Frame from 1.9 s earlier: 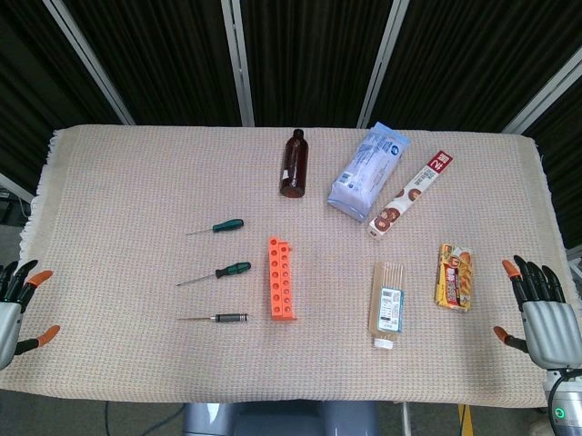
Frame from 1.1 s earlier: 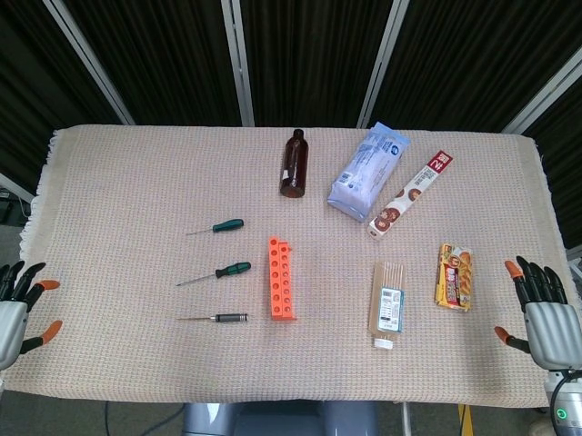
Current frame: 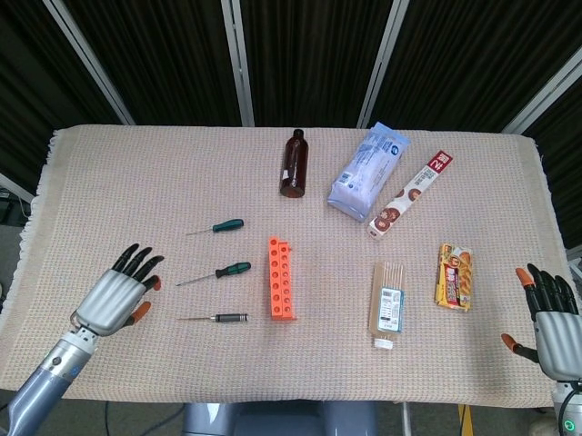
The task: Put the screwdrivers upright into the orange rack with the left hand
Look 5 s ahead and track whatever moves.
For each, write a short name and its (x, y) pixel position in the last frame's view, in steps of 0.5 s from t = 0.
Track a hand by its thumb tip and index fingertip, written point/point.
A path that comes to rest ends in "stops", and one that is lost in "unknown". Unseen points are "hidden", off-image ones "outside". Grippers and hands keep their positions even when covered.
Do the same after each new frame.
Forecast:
black and silver screwdriver: (218, 318) (218, 318) (218, 318) (218, 317) (218, 318) (218, 309) (217, 306) (218, 305) (225, 298) (231, 293) (254, 291)
left robot hand: (149, 304)/(158, 288) (216, 315)/(231, 291) (235, 318)/(246, 298) (241, 318)/(250, 299) (244, 318)/(253, 301) (243, 317)/(252, 302) (243, 317)/(251, 302) (241, 318)/(250, 304) (246, 313)/(254, 301) (246, 308)/(249, 297) (261, 299)/(265, 286)
right robot hand: (503, 336)/(518, 270) (505, 341)/(520, 274) (507, 342)/(522, 275) (508, 342)/(525, 277) (509, 343)/(526, 278) (509, 344)/(526, 279) (509, 345)/(526, 279) (510, 345)/(526, 280) (510, 345)/(527, 280) (506, 346)/(520, 280) (507, 347)/(521, 281)

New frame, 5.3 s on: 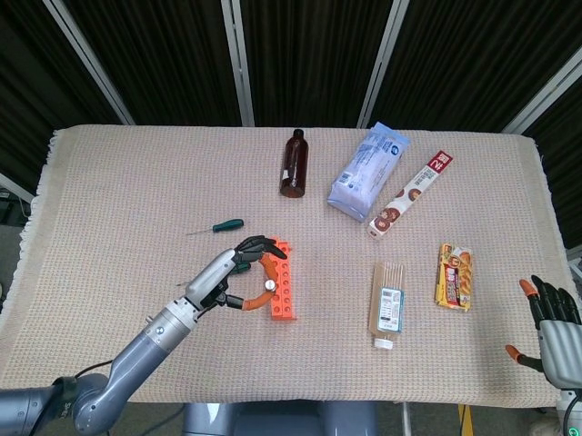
left robot hand: (271, 293)/(275, 279) (269, 284)/(270, 270) (271, 281)/(272, 268) (274, 280)/(275, 267) (275, 281)/(277, 267) (275, 284)/(277, 271) (276, 292)/(277, 278) (276, 295)/(277, 281) (277, 297)/(278, 283) (278, 298)/(279, 284) (277, 298)/(284, 267)

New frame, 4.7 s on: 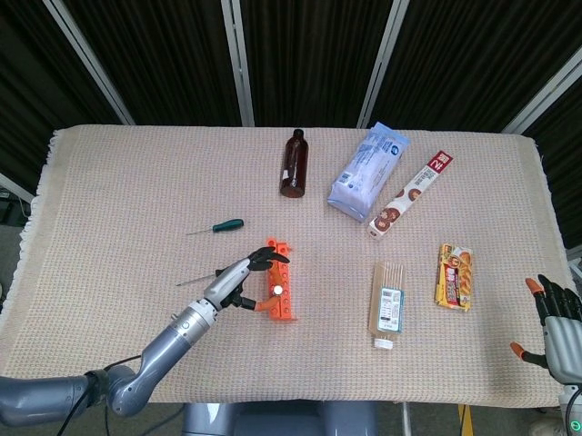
green and black screwdriver: (220, 272) (220, 272) (220, 272) (220, 272) (220, 272) (220, 272) (220, 272) (219, 272) (215, 270) (219, 266) (227, 255)
left robot hand: (278, 299)/(279, 284) (276, 297)/(287, 255) (256, 285)/(268, 261) (210, 261)/(214, 245) (226, 268)/(228, 252) (234, 273)/(241, 253) (239, 277)/(246, 257) (241, 279)/(248, 263) (238, 281)/(245, 267) (238, 277)/(243, 263) (238, 263)/(239, 249)

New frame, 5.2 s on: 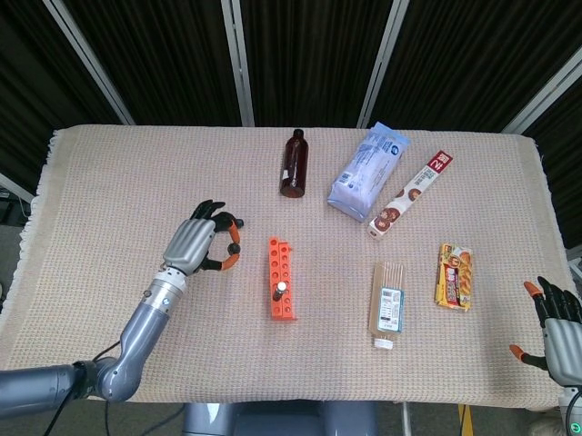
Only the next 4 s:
green and black screwdriver: (230, 250) (244, 243) (257, 239) (261, 237) (262, 236) (264, 238) (267, 245) (272, 249) (274, 249)
left robot hand: (236, 256)/(237, 242) (244, 247)/(243, 232) (254, 240)/(254, 225) (259, 237)/(259, 222) (261, 236)/(261, 222) (262, 238)/(262, 224) (265, 244)/(264, 231) (260, 241)/(266, 211) (213, 234)/(222, 198)

